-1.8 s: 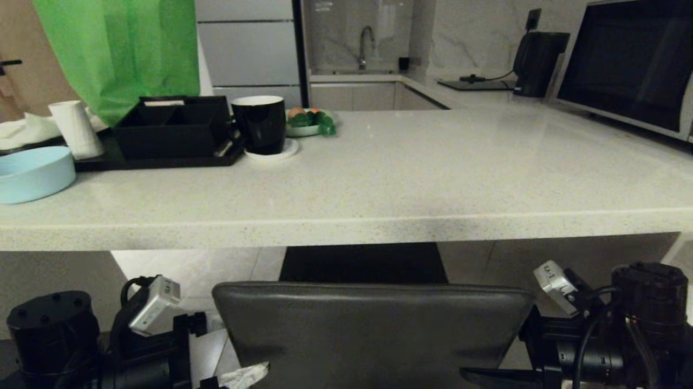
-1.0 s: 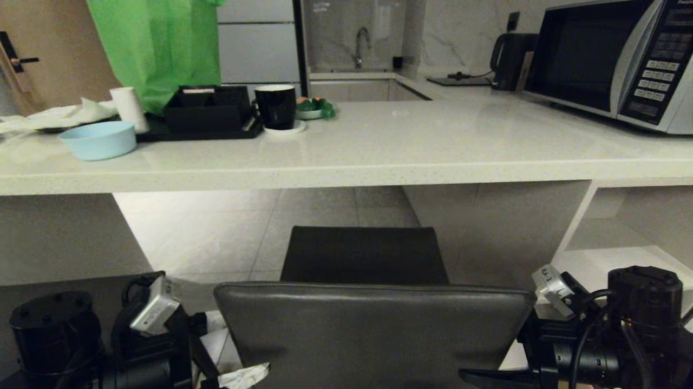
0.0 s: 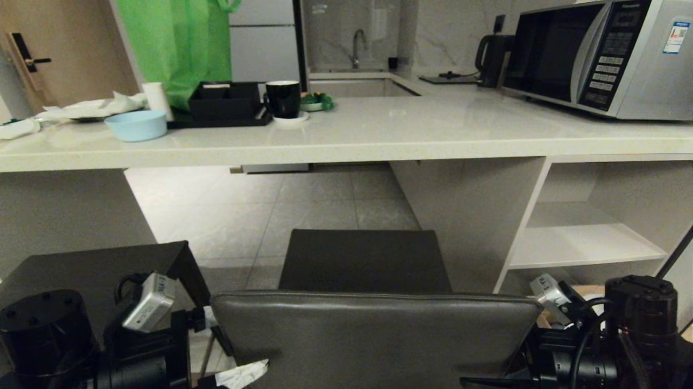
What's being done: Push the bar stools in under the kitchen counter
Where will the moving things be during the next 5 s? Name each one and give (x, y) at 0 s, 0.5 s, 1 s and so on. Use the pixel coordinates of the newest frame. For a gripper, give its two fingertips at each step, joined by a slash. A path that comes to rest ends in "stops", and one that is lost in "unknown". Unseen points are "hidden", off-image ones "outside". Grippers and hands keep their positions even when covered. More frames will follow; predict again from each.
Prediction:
robot's left gripper: (250, 303)/(268, 358) (190, 269)/(220, 308) (153, 292)/(185, 336) (36, 290)/(105, 284) outside/(76, 305) outside (19, 354)/outside outside outside outside outside
robot's right gripper: (461, 375)/(461, 319) (496, 355)/(507, 308) (551, 341)/(568, 301) (643, 237)/outside outside outside outside outside outside outside outside

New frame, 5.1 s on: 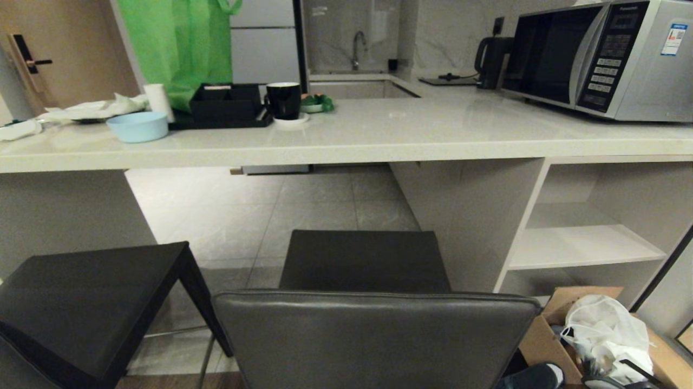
dark grey leather bar stool: (371, 324) (371, 324) (370, 321) (363, 298) (361, 286) (388, 285) (431, 284) (468, 284) (501, 283) (535, 282) (547, 282)
dark grey leather bar stool: (95, 319) (95, 319) (99, 316) (108, 302) (112, 296) (125, 295) (150, 296) (184, 297) (222, 298) (259, 299) (277, 299)

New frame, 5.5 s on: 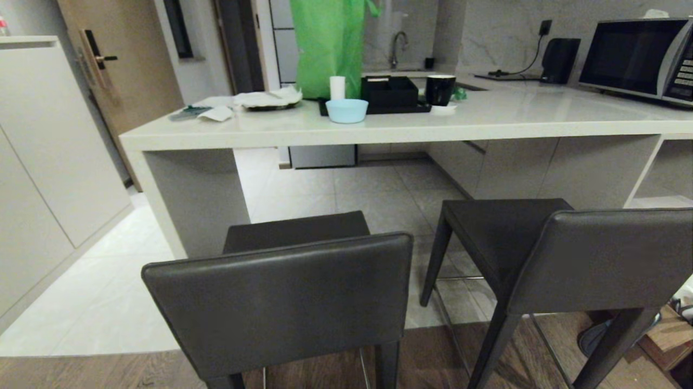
dark grey leather bar stool: (290, 299) (290, 299) (290, 299) (290, 299) (293, 294) (296, 289) (296, 287) (296, 285) (296, 285) (296, 285) (297, 279)
robot's left gripper: outside (78, 308)/(80, 308) (184, 310)/(186, 310) (197, 333)/(199, 333) (218, 306)/(219, 307) (222, 293)/(224, 294) (222, 277)/(223, 277) (222, 284)/(223, 284) stops
robot's right gripper: outside (661, 306)/(662, 306) (494, 330)/(494, 330) (430, 327)/(430, 326) (397, 309)/(397, 309) (388, 295)/(389, 294) (387, 279)/(387, 279) (385, 276)/(386, 276) (382, 267)/(383, 267) (379, 262)/(380, 262) (380, 249)/(381, 249)

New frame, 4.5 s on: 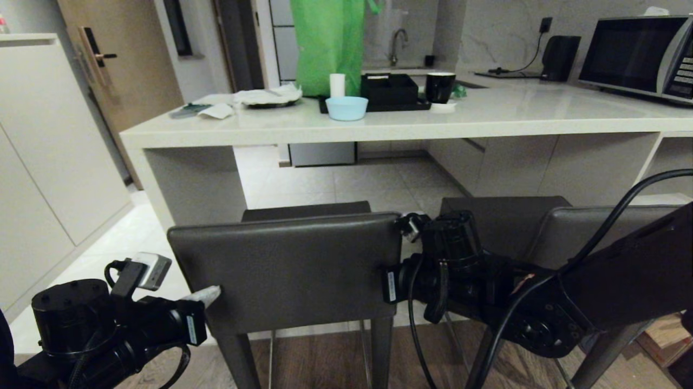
dark grey leather bar stool: (556, 282) (556, 282) (556, 282) (560, 287) (568, 299) (577, 310) (593, 325) (598, 330) stops
robot's left gripper: (219, 284)/(221, 284) (220, 286)/(222, 286) (221, 288)/(222, 288) (225, 282)/(227, 282) (220, 281)/(221, 281) (220, 282)/(222, 282) (221, 283)/(222, 283) (219, 291)/(221, 291) (205, 292)/(206, 293) (134, 256)/(136, 256) (14, 273)/(17, 274)
robot's right gripper: (380, 262)/(380, 262) (380, 249)/(381, 249) (380, 253)/(380, 253) (379, 252)/(379, 252) (377, 252)/(378, 252) (376, 253)/(377, 253) (377, 256)/(377, 256) (377, 261)/(378, 261) (390, 257)/(391, 257) (508, 225)/(509, 224) outside

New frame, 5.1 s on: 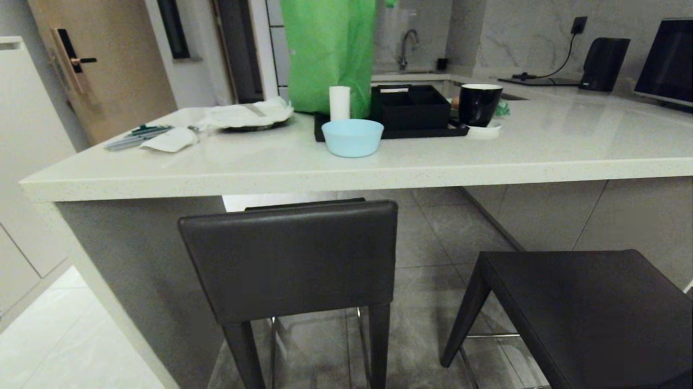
dark grey leather bar stool: (598, 330) (598, 330) (598, 330) (595, 328) (582, 319) (565, 304) (560, 303) (547, 303) (518, 303) (482, 303) (438, 303)
dark grey leather bar stool: (296, 276) (296, 276) (296, 276) (297, 274) (303, 264) (307, 245) (300, 245) (279, 245) (243, 246) (210, 246) (182, 246)

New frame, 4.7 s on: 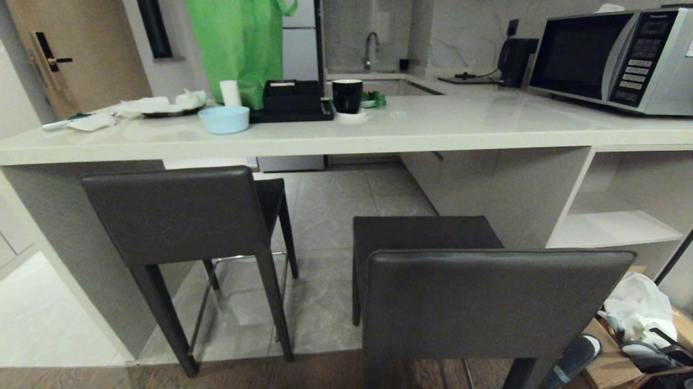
dark grey leather bar stool: (465, 303) (415, 303) (369, 304) (361, 304) stops
dark grey leather bar stool: (196, 246) (169, 246) (145, 247) (140, 247) (140, 247) (140, 247) (140, 247) (140, 247) (133, 254) (109, 275) (94, 295)
robot's left gripper: outside outside outside outside (69, 357)/(71, 359) (199, 301)/(200, 302) (242, 318)/(243, 319) (253, 318)/(254, 319) (257, 304)/(258, 305) (261, 291)/(262, 292) (262, 291)/(263, 292)
robot's right gripper: outside outside outside outside (682, 365)/(683, 364) (574, 343)/(574, 342) (501, 341)/(502, 341) (455, 314)/(456, 314) (433, 308)/(434, 307) stops

